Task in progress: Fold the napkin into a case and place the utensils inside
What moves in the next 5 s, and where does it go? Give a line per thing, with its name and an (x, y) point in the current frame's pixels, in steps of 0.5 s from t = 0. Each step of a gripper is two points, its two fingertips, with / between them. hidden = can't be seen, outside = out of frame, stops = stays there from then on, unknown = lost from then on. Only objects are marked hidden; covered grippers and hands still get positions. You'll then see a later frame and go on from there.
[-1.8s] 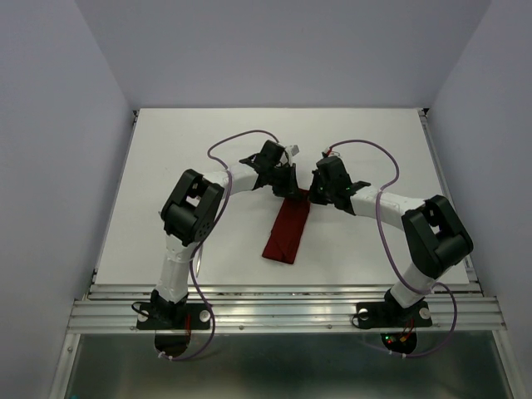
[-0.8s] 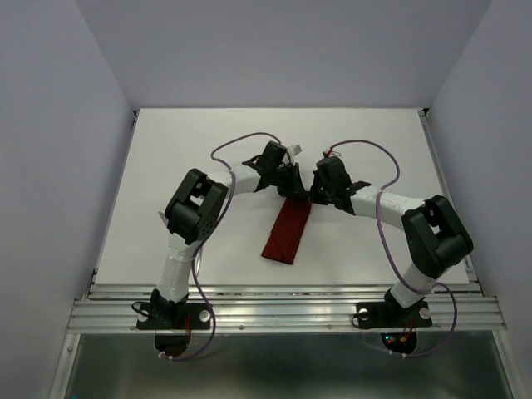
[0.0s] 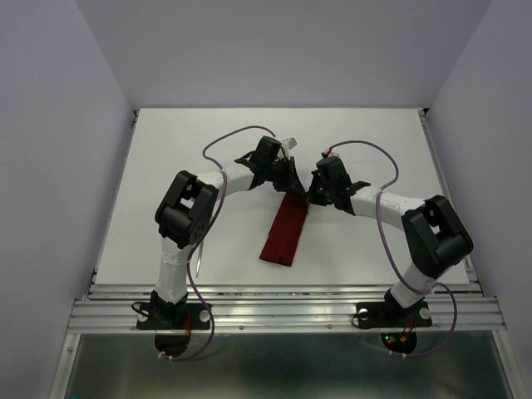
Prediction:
robot's left gripper: (304, 191)/(304, 191) (304, 194)/(304, 194) (303, 197)/(303, 197) (305, 202)/(305, 202) (307, 202)/(307, 202) (301, 192)/(301, 192) (289, 202)/(289, 202) (292, 203)/(292, 203) (299, 203)/(299, 203) (300, 203)/(300, 203) (303, 205)/(303, 205)

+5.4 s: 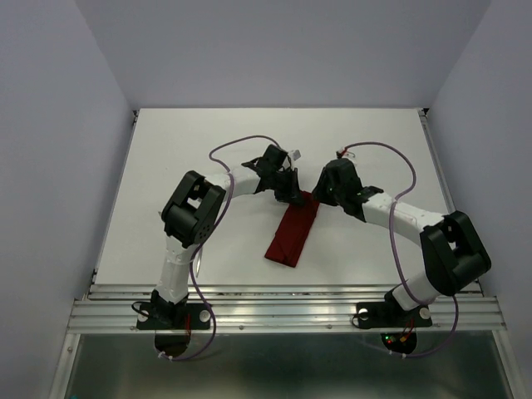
robot's left gripper: (304, 204)/(304, 204) (304, 204)/(304, 204) (307, 203)/(307, 203) (307, 204)/(307, 204) (295, 205)/(295, 205) (270, 229)/(270, 229) (274, 239)/(274, 239) (274, 241)/(274, 241) (272, 241)/(272, 241) (270, 256)/(270, 256) (273, 255)/(273, 255)
robot's right gripper: (313, 192)/(320, 194) (310, 206)/(322, 210) (311, 211)/(314, 212) (312, 211)/(313, 211) (305, 206)/(319, 212) (300, 218)/(315, 225) (291, 232)/(302, 237) (299, 238)/(299, 238) (293, 236)/(303, 240) (285, 252)/(298, 257) (295, 260)/(296, 260)

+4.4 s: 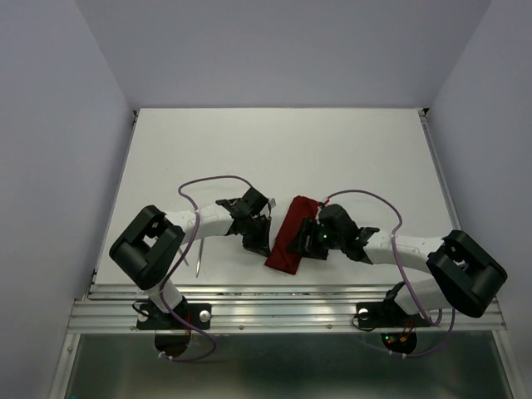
dark red napkin: (293, 235) (293, 233) (292, 231) (290, 229) (288, 227) stops
robot's left gripper: (270, 255)/(270, 255) (273, 256)/(273, 256) (274, 248)/(274, 248) (274, 247)/(274, 247) (276, 247)/(276, 247) (276, 246)/(276, 246) (276, 246)/(276, 246) (276, 239)/(276, 239) (281, 213)/(281, 213) (284, 203)/(284, 203) (288, 197)/(288, 197)
robot's right gripper: (286, 250)/(299, 255) (294, 260)/(296, 261) (296, 252)/(296, 252) (288, 238)/(296, 240) (289, 248)/(301, 251) (287, 255)/(299, 256) (294, 259)/(296, 259) (291, 257)/(295, 258) (303, 237)/(314, 239) (312, 195)/(315, 196) (297, 185)/(300, 185)

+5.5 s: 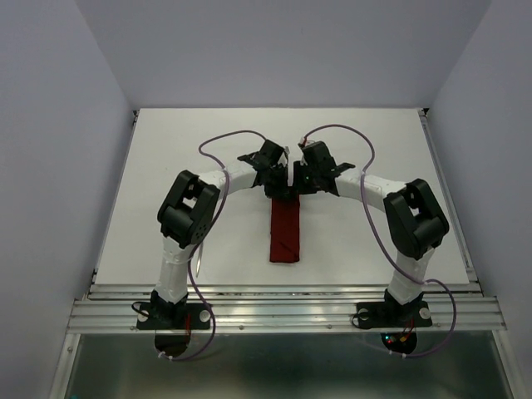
robot's left gripper: (290, 200)/(290, 200) (290, 198)/(290, 198) (292, 198)/(292, 198) (295, 197)/(295, 197) (291, 196)/(291, 196) (288, 205)/(288, 205) (292, 205)/(292, 205) (297, 200)/(297, 200) (298, 197)/(298, 197) (297, 189)/(297, 189) (294, 185)/(294, 185)
robot's right gripper: (291, 191)/(295, 191) (293, 192)/(293, 192) (293, 192)/(293, 192) (294, 193)/(294, 193) (296, 194)/(296, 194) (296, 194)/(296, 194) (296, 194)/(296, 194) (296, 194)/(296, 194) (297, 191)/(301, 192) (303, 196)/(316, 198) (296, 207)/(308, 210)

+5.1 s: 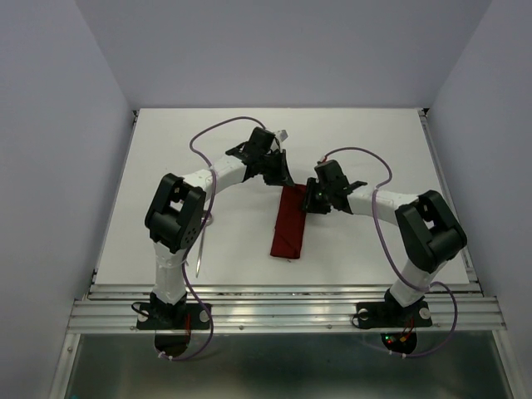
dark red napkin: (290, 222) (290, 222) (290, 222) (290, 222) (290, 222) (290, 223) (295, 222) (305, 225) (318, 229) (327, 232) (323, 233)
robot's left gripper: (294, 185)/(294, 185) (291, 187)/(291, 187) (286, 190)/(287, 190) (293, 206)/(307, 208) (297, 213)/(309, 216) (297, 215)/(305, 218) (304, 215)/(304, 215) (320, 212)/(320, 212) (337, 221)/(337, 221) (340, 219)/(340, 219) (333, 222)/(333, 222)
robot's right gripper: (299, 209)/(305, 210) (299, 207)/(302, 208) (316, 195)/(325, 199) (317, 196)/(324, 199) (320, 195)/(328, 199) (334, 198)/(341, 202) (337, 197)/(345, 202) (356, 192)/(363, 197) (364, 190)/(372, 196) (368, 191)/(376, 196) (370, 191)/(378, 197)

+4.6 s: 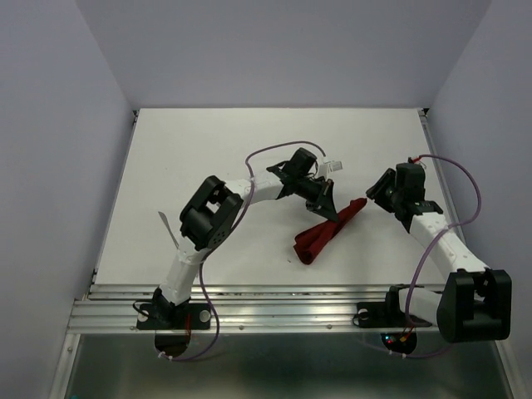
dark red napkin: (326, 233) (322, 233) (319, 233) (318, 231) (318, 230) (319, 229) (319, 229) (319, 230) (319, 230) (319, 224) (317, 214)
robot's left gripper: (338, 220)/(338, 220) (332, 221)/(332, 221) (325, 219)/(325, 219) (324, 219)/(324, 219) (309, 211)/(320, 212) (294, 201)/(294, 201) (310, 237)/(310, 237) (307, 241)/(307, 241) (302, 252)/(302, 252) (300, 248)/(300, 248) (292, 224)/(292, 224)
robot's right gripper: (369, 191)/(377, 197) (370, 191)/(378, 197) (361, 199)/(361, 199) (341, 212)/(341, 212) (330, 201)/(330, 201) (324, 195)/(324, 195) (326, 197)/(326, 197) (334, 192)/(334, 192) (336, 202)/(336, 202) (339, 201)/(339, 201) (340, 191)/(340, 191)

